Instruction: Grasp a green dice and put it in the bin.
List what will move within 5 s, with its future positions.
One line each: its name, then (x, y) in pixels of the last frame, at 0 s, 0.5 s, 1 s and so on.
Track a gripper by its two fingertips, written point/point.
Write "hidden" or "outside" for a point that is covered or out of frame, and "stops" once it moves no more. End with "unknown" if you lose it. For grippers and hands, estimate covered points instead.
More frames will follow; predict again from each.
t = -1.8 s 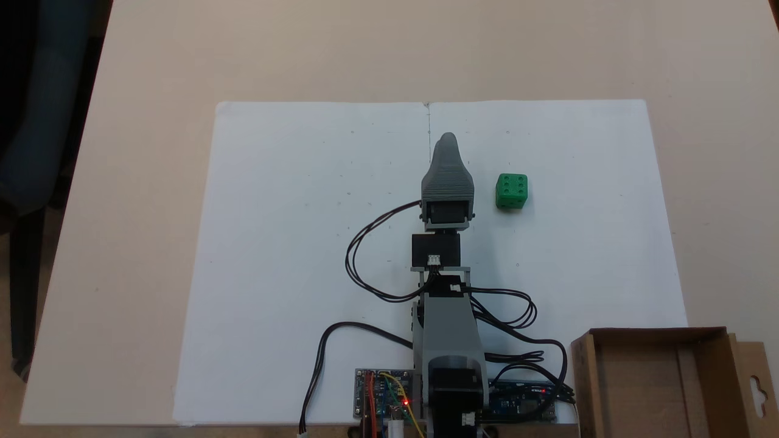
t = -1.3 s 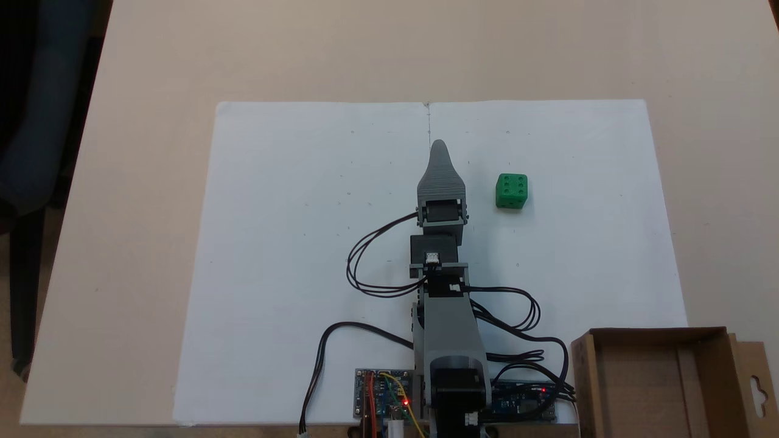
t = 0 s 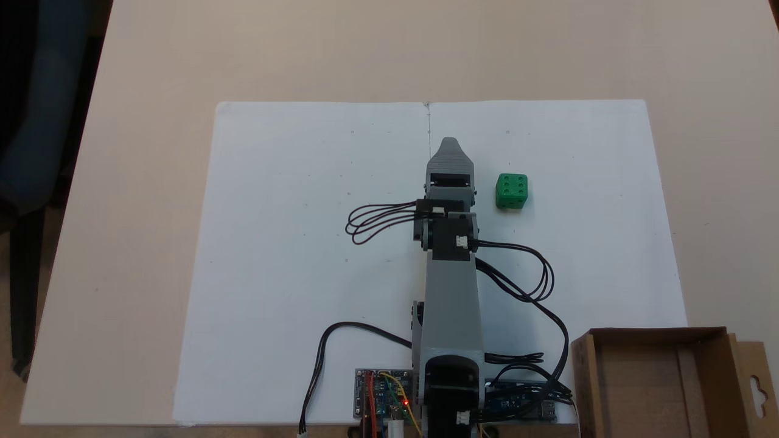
gripper: (449, 92)/(444, 128) (503, 92)/(493, 139) (539, 129)/(513, 169) (549, 122)/(517, 156) (553, 114)/(522, 146) (564, 124)/(529, 150) (563, 137)/(529, 160) (567, 131)/(533, 154) (564, 135)/(531, 158) (562, 137)/(531, 158) (551, 141)/(531, 155)

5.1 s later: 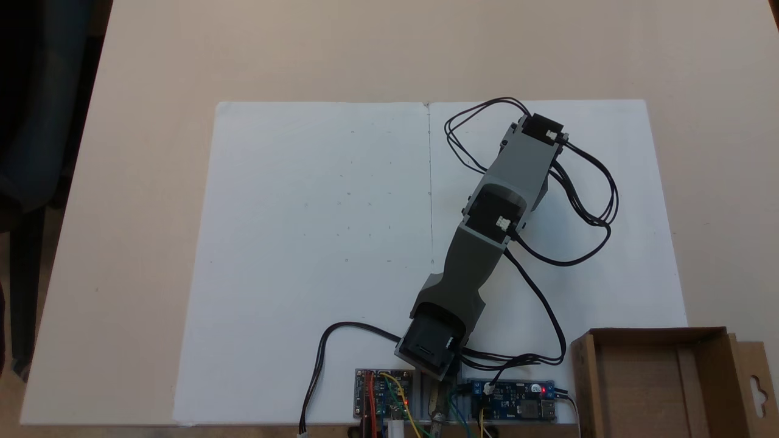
gripper: (547, 142)/(530, 154) (579, 112)/(560, 125) (709, 146)/(682, 158) outside outside/(768, 386) outside/(745, 387) outside/(772, 381) outside (679, 55)/(645, 103) (485, 30)/(481, 71) (438, 105)/(439, 136)

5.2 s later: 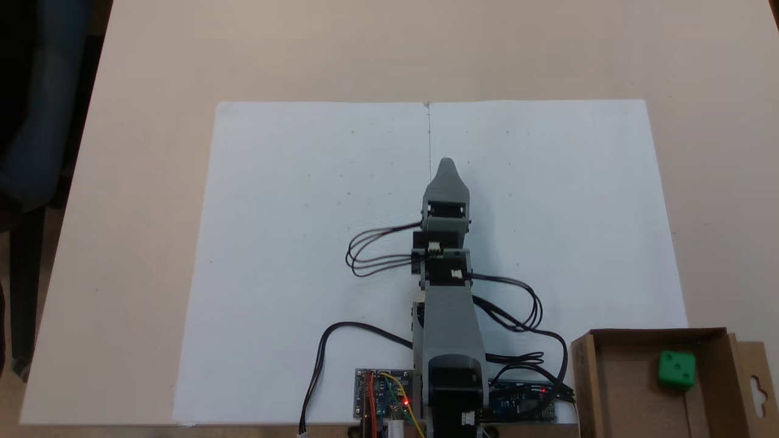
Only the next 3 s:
gripper: (438, 127)/(438, 154) (440, 139)/(439, 158) (443, 137)/(441, 147) (446, 147)/(444, 144) (449, 150)/(445, 144) (461, 151)/(457, 145) (460, 151)/(456, 145)

